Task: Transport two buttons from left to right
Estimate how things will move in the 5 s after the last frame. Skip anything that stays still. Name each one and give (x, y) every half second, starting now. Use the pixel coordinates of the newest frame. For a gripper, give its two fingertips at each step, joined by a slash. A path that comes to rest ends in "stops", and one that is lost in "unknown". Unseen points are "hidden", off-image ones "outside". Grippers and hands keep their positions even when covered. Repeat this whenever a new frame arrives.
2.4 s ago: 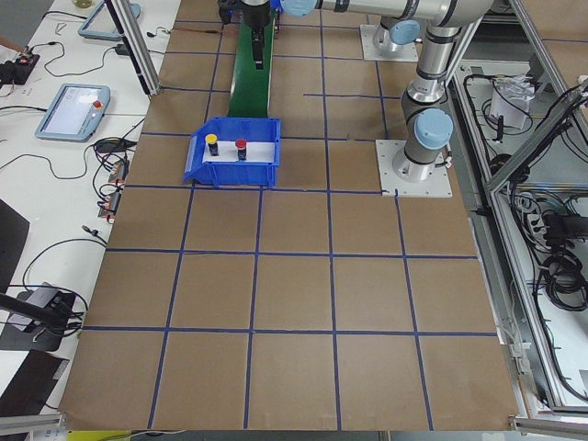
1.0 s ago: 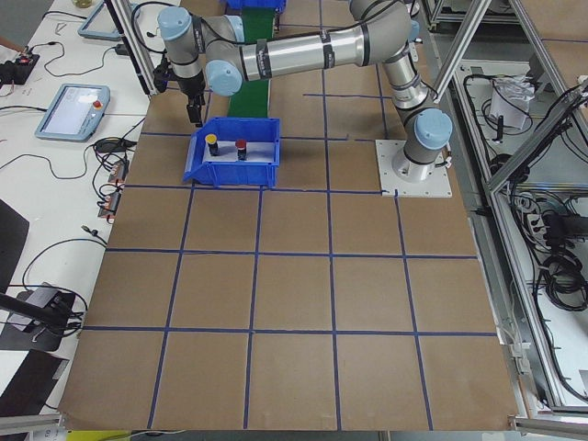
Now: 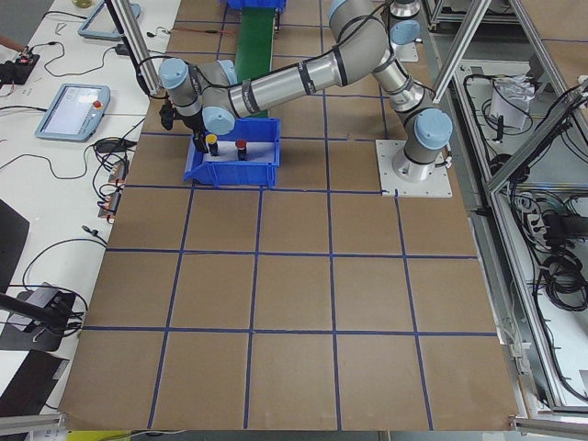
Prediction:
yellow push button: (212, 145) (211, 144) (210, 143) (210, 142) (218, 124) (227, 105) (234, 93) (237, 95) (240, 97) (242, 98) hidden
robot's left gripper: (206, 153)/(205, 133) (212, 154)/(210, 137) (213, 150)/(213, 139) (210, 145)/(210, 137) (205, 129)/(204, 121) (218, 95)/(218, 87) (236, 98)/(236, 91) (241, 102)/(241, 95) (238, 101)/(238, 92) (227, 90)/(225, 71) (220, 111)/(217, 91)

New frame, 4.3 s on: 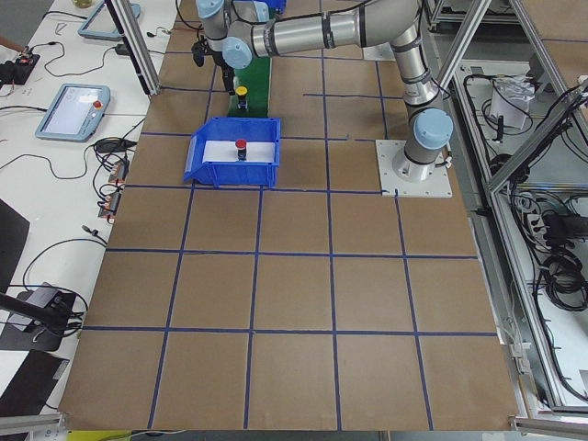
yellow push button: (242, 98) hidden hidden hidden hidden hidden hidden hidden hidden (244, 78) (244, 76)
red push button: (241, 150) (241, 150) (241, 150) (241, 150) (241, 150) (241, 150) (239, 143) (236, 123) (232, 103) (233, 92) (239, 91)
robot's left gripper: (232, 94)/(231, 78) (221, 98)/(219, 79) (220, 125)/(220, 105) (224, 148)/(224, 127) (239, 159)/(238, 139) (245, 158)/(242, 140) (243, 150)/(242, 142) (234, 141)/(233, 133) (227, 104)/(227, 97) (238, 90)/(237, 83) (243, 93)/(241, 87)

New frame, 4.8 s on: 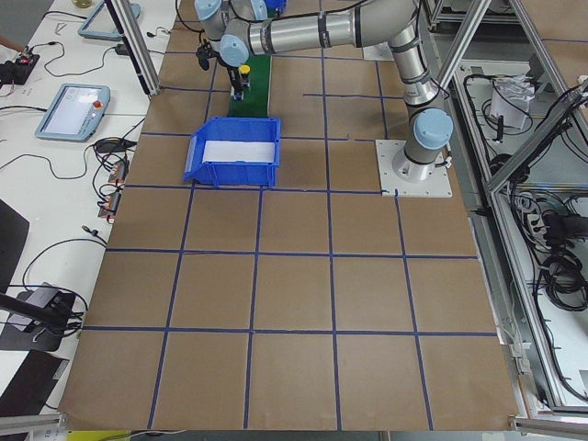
yellow push button: (244, 76) hidden hidden hidden hidden (247, 65) (247, 64) (247, 62) (247, 60) stops
red push button: (238, 90) (242, 94) (245, 97) (246, 97) (247, 94) (247, 92) (247, 90) (248, 87) (248, 85) (249, 83) (249, 80)
robot's left gripper: (241, 92)/(239, 85) (247, 97)/(245, 91) (248, 100)/(246, 93) (242, 98)/(236, 81) (240, 92)/(235, 74) (258, 78)/(257, 60) (268, 68)/(267, 50) (272, 68)/(272, 49) (272, 66)/(272, 48) (273, 70)/(273, 53) (277, 69)/(276, 52)

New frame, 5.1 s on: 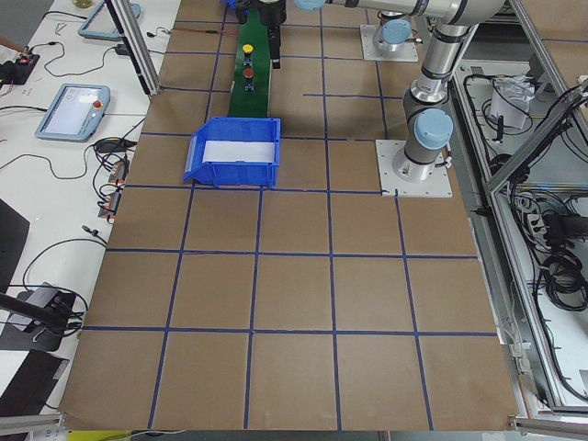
yellow push button: (248, 55) (248, 53) (249, 52) (249, 50) (249, 48) (249, 46) (250, 43) (250, 41) (250, 40) stops
red push button: (249, 80) (249, 78) (249, 76) (249, 74) (249, 72) (250, 69) (250, 67) (250, 65) (251, 63) stops
robot's right gripper: outside outside (259, 4)/(240, 5) (263, 8)/(245, 10) (261, 18)/(242, 18) (258, 17)/(240, 16) (261, 13)/(242, 11) (261, 16)/(242, 14) (262, 18)/(243, 17) stops

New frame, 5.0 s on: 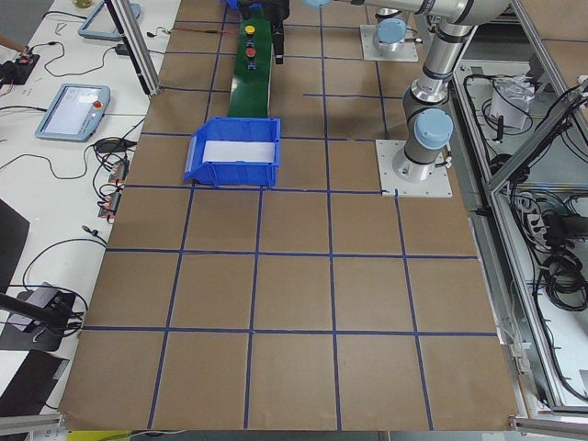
yellow push button: (250, 36) (250, 34) (251, 33) (251, 31) (251, 29) (251, 27) (251, 25) (252, 23) (252, 21) stops
red push button: (251, 59) (251, 57) (252, 55) (252, 53) (252, 50) (252, 49) (252, 47) (253, 45) (253, 42) stops

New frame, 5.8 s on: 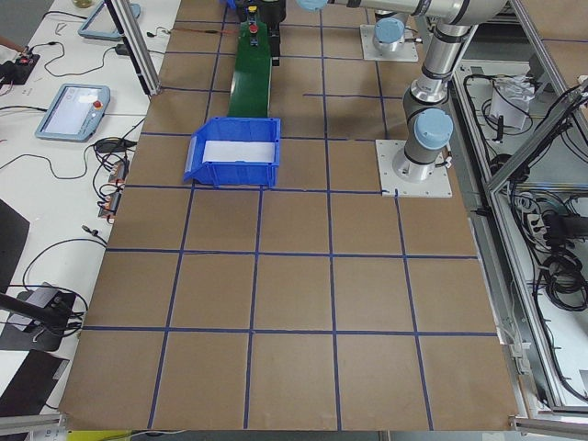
red push button: (254, 35) (254, 33) (254, 31) (254, 29) (254, 28) (254, 26) (254, 24) (254, 22) (255, 21) stops
robot's right gripper: (262, 17)/(245, 16) (257, 15)/(250, 15) (248, 2)/(241, 1) outside outside outside outside outside outside outside outside/(242, 0)

